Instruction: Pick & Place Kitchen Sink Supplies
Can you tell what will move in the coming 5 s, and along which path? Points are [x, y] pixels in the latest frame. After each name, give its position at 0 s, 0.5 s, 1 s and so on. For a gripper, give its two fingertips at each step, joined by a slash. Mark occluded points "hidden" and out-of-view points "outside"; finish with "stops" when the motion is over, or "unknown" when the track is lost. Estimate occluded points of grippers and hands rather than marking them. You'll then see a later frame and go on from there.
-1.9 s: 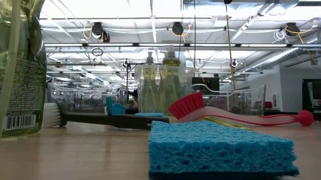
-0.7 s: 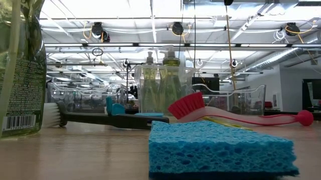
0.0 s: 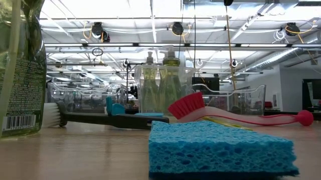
yellow-green soap pump bottle: [11, 50] [11, 50] [12, 50] [15, 49] [18, 49] [18, 49] [19, 48] [19, 48] [18, 45] [28, 36] [73, 20]
robot's left gripper: outside outside outside outside [47, 1]/outside [57, 5]/outside [58, 5]/outside outside outside outside outside

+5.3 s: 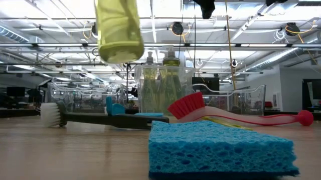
yellow-green soap pump bottle: [116, 10] [137, 8] [144, 9] [146, 10] [147, 11] [146, 11] [144, 12] [143, 14] [145, 18] [148, 14] [150, 21]
robot's right gripper: outside outside outside outside outside outside outside outside outside outside outside/[151, 4]

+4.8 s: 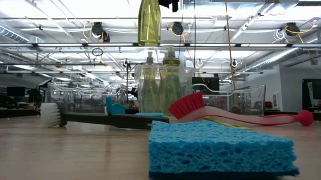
yellow-green soap pump bottle: [149, 11] [151, 36] [152, 48] [152, 51] [152, 62] [151, 69] [151, 74] [150, 77] [150, 78] stops
robot's right gripper: outside [145, 11]/[152, 15] [147, 16]/[155, 20] [143, 27]/[153, 29] [145, 31]/[154, 34] [142, 47]/[152, 49] [142, 52]/[153, 54] [139, 54]/[152, 56] stops

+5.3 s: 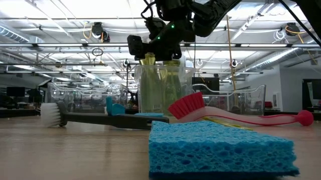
robot's right gripper: [136, 56]/[151, 58] [137, 56]/[152, 57] [137, 56]/[152, 57] [137, 54]/[152, 56] [136, 48]/[155, 50] [136, 47]/[155, 48] [134, 48]/[153, 48] [135, 48]/[155, 46] [133, 22]/[153, 24] [160, 1]/[174, 2] outside/[211, 2]

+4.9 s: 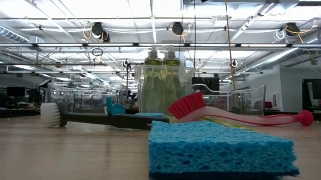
red dish brush: [236, 114] [236, 114] [236, 114] [236, 114] [236, 114] [236, 114] [236, 113] [240, 108] [223, 45] hidden hidden
robot's right gripper: outside/[203, 1] outside/[242, 13] [283, 44]/[260, 51] [292, 96]/[266, 94] [300, 110]/[273, 108] [302, 129]/[278, 124] [297, 131]/[289, 130] [293, 121]/[291, 120] [272, 70]/[270, 73] outside outside

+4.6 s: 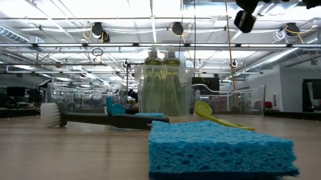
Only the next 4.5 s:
red dish brush: hidden hidden hidden hidden hidden hidden hidden hidden [188, 1] [145, 3]
robot's right gripper: outside outside outside outside outside outside outside outside outside/[197, 5] outside/[207, 25]

